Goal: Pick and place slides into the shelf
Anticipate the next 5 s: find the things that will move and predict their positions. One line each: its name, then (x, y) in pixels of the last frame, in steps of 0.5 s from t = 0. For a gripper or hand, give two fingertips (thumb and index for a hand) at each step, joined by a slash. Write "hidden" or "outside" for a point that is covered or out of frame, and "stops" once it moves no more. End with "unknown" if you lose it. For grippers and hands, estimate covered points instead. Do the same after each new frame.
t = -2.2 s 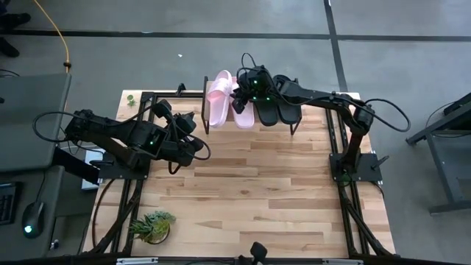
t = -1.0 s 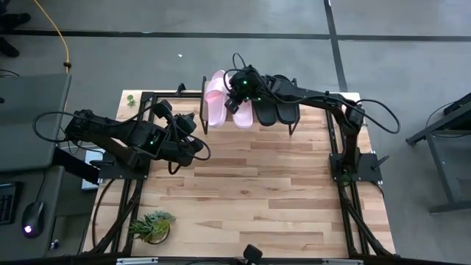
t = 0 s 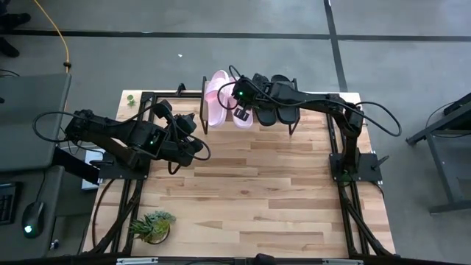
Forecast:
robot's right gripper: (242, 97)/(244, 93) (246, 93)/(246, 92) (255, 94)/(255, 94) (256, 90)/(256, 90) (257, 90)/(257, 90) (257, 89)/(257, 89) (258, 88)/(258, 88) (254, 90)/(256, 88) (239, 92)/(243, 86) (231, 88)/(234, 84) (229, 95)/(232, 90)

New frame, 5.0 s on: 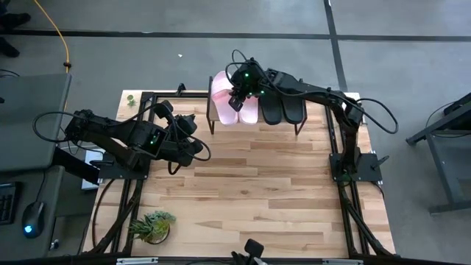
robot's left gripper: (193, 115)/(193, 115) (193, 115)/(193, 115) (192, 114)/(193, 114) (184, 109)/(184, 109) (194, 124)/(194, 125) (179, 126)/(179, 127) (175, 134)/(175, 134) (172, 137)/(172, 137) (173, 136)/(173, 137) (176, 139)/(176, 140) (171, 140)/(171, 140)
robot's right gripper: (229, 95)/(232, 90) (229, 98)/(232, 94) (232, 92)/(235, 87) (232, 99)/(234, 94) (243, 106)/(244, 100) (257, 115)/(257, 108) (287, 124)/(287, 116) (302, 134)/(302, 125) (323, 134)/(322, 126) (324, 141)/(323, 134) (317, 144)/(317, 137)

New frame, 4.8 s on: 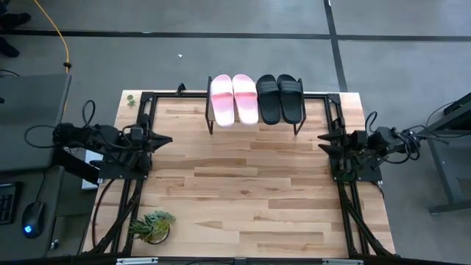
robot's left gripper: (173, 139)/(173, 140) (173, 143)/(173, 143) (175, 143)/(175, 143) (179, 144)/(179, 144) (181, 146)/(181, 146) (183, 147)/(184, 147) stops
robot's right gripper: (318, 145)/(317, 138) (313, 148)/(312, 141) (310, 151)/(309, 144) (308, 153)/(307, 146) (305, 153)/(304, 146) (300, 157)/(299, 151) (297, 161)/(296, 155) stops

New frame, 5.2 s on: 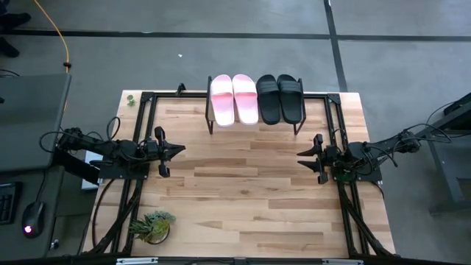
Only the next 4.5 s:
human hand: outside outside outside outside outside (1, 242)/(7, 227) (6, 223)/(22, 207) (14, 221)/(30, 205) stops

